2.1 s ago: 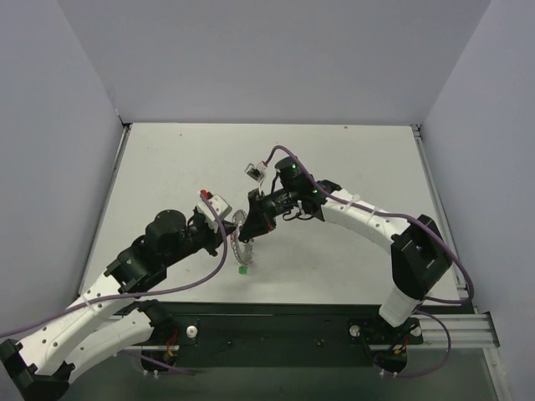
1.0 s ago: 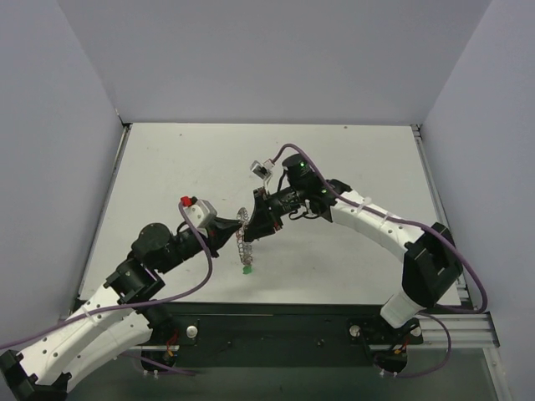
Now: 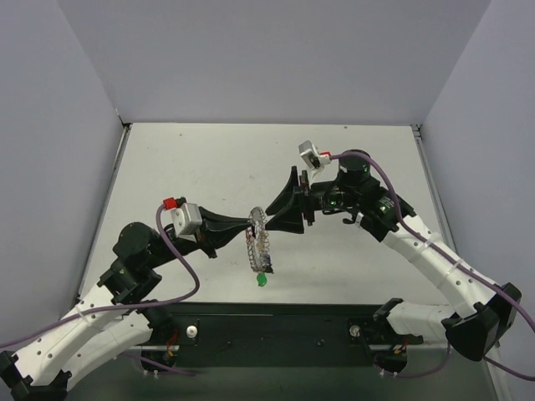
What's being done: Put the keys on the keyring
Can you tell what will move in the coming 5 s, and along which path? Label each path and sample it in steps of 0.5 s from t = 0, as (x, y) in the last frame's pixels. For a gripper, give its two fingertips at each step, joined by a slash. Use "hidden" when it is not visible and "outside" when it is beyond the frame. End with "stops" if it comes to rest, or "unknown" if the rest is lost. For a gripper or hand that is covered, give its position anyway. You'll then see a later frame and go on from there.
metal keyring disc with tagged keys: (259, 241) (259, 243) (258, 241) (255, 240) (253, 239) (257, 241) (261, 247) (262, 250) (259, 253) (262, 253) (265, 255)
robot's left gripper: (250, 221)/(250, 221) (252, 223)/(252, 223) (251, 222)/(251, 222) (250, 221)/(250, 221) (251, 220)/(251, 220) (251, 220)/(251, 220) (256, 224)/(256, 224) (258, 224)/(258, 224) (256, 223)/(256, 223) (247, 206)/(254, 231) (262, 209)/(266, 230)
robot's right gripper: (265, 226)/(265, 212) (258, 223)/(258, 213) (257, 222)/(257, 219) (255, 222)/(255, 219) (253, 224)/(253, 222) (269, 237)/(268, 213) (263, 231)/(261, 211) (259, 227)/(258, 220) (258, 227)/(258, 223) (262, 234)/(262, 232) (267, 237)/(267, 234)

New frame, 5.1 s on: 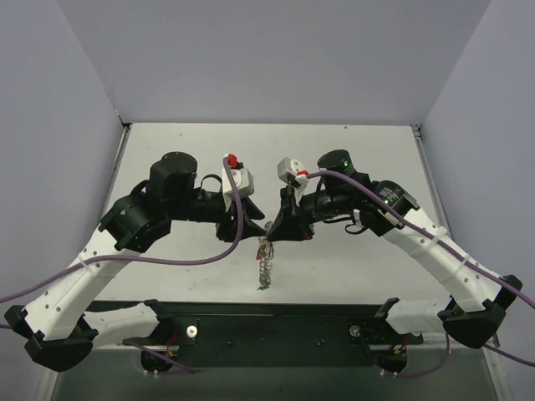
metal keyring disc with tagged keys: (266, 256) (270, 258) (267, 257) (269, 257) (269, 255) (265, 253) (273, 243) (274, 246) (273, 253) (272, 252) (271, 246)
robot's left gripper: (264, 217)/(266, 232) (268, 230)/(268, 240) (270, 235)/(271, 239) (271, 233)/(272, 240) (271, 234)/(271, 234) (266, 236)/(266, 236) (272, 224)/(272, 224) (273, 225)/(273, 225) (274, 225)/(274, 225) (275, 224)/(275, 224) (279, 221)/(279, 221)
robot's right gripper: (268, 238)/(268, 235) (269, 238)/(270, 235) (270, 239)/(270, 236) (271, 238)/(271, 235) (272, 237)/(273, 234) (280, 234)/(285, 204) (277, 236)/(278, 212) (277, 232)/(277, 218) (276, 226)/(277, 223) (276, 228)/(276, 224) (277, 231)/(277, 228)

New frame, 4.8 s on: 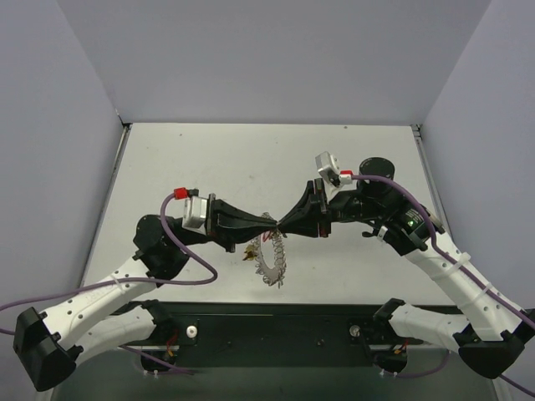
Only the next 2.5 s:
metal keyring disc with tagged keys: (270, 251) (273, 237) (268, 250) (283, 245) (247, 253) (231, 257)
robot's left gripper: (277, 223)/(277, 223) (277, 216)/(277, 216) (280, 224)/(280, 224) (270, 226)/(270, 226) (239, 204)/(253, 216) (204, 191)/(227, 194)
robot's right gripper: (277, 229)/(277, 225) (281, 239)/(281, 220) (286, 243)/(292, 213) (282, 242)/(290, 215) (279, 238)/(292, 210) (305, 202)/(332, 193)

